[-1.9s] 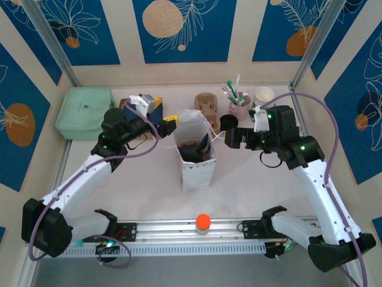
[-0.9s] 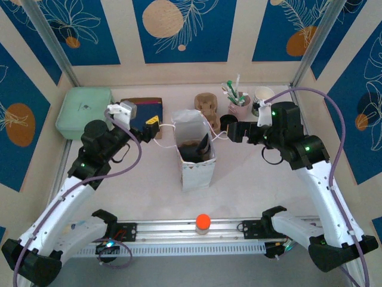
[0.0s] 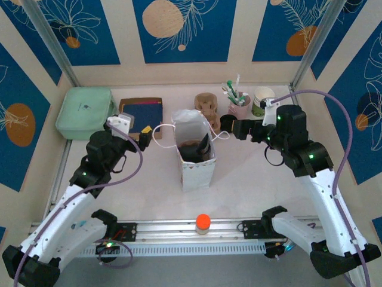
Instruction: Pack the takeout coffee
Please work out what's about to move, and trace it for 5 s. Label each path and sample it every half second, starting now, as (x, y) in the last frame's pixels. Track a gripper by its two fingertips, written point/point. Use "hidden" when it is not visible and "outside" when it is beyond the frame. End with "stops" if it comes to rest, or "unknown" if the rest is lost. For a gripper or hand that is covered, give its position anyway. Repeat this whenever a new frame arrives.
robot's left gripper: (124, 119)/(148, 127) (124, 124)/(147, 131) (123, 128)/(146, 134) (121, 135)/(145, 139) (120, 139)/(143, 142) (116, 143)/(139, 145) (113, 149)/(137, 151) (107, 151)/(130, 153) (110, 155)/(133, 157) stops
robot's right gripper: (237, 123)/(260, 121) (239, 127)/(262, 125) (240, 128)/(263, 128) (243, 133)/(266, 133) (245, 136)/(268, 138) (247, 141)/(270, 144) (249, 148)/(271, 151) (251, 151)/(273, 155) (253, 152)/(275, 156) (250, 159)/(273, 162) (250, 155)/(272, 158)

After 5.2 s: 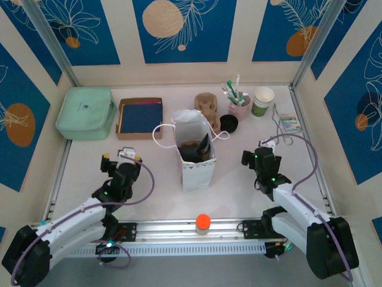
robot's left gripper: (109, 155)/(132, 157) (108, 153)/(131, 154) (105, 152)/(128, 151) (104, 150)/(127, 149) (104, 148)/(127, 147) (103, 147)/(126, 144) (101, 147)/(123, 144) (101, 146)/(123, 142) (99, 145)/(122, 140) (96, 148)/(118, 142) (100, 145)/(122, 141)
robot's right gripper: (251, 153)/(272, 156) (251, 151)/(273, 155) (252, 149)/(273, 153) (251, 147)/(273, 151) (253, 143)/(274, 148) (255, 141)/(276, 146) (257, 138)/(277, 143) (258, 134)/(279, 141) (260, 134)/(281, 141) (263, 135)/(282, 143) (251, 135)/(271, 139)

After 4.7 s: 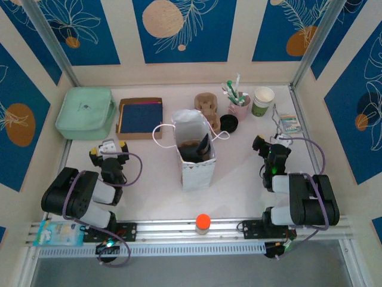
robot's left gripper: (96, 148)/(118, 142) (110, 142)/(132, 142) (116, 140)/(137, 142) (111, 131)/(132, 133) (114, 134)/(134, 136) stops
robot's right gripper: (263, 138)/(281, 145) (241, 139)/(261, 138) (245, 129)/(266, 130) (246, 132)/(265, 133) stops

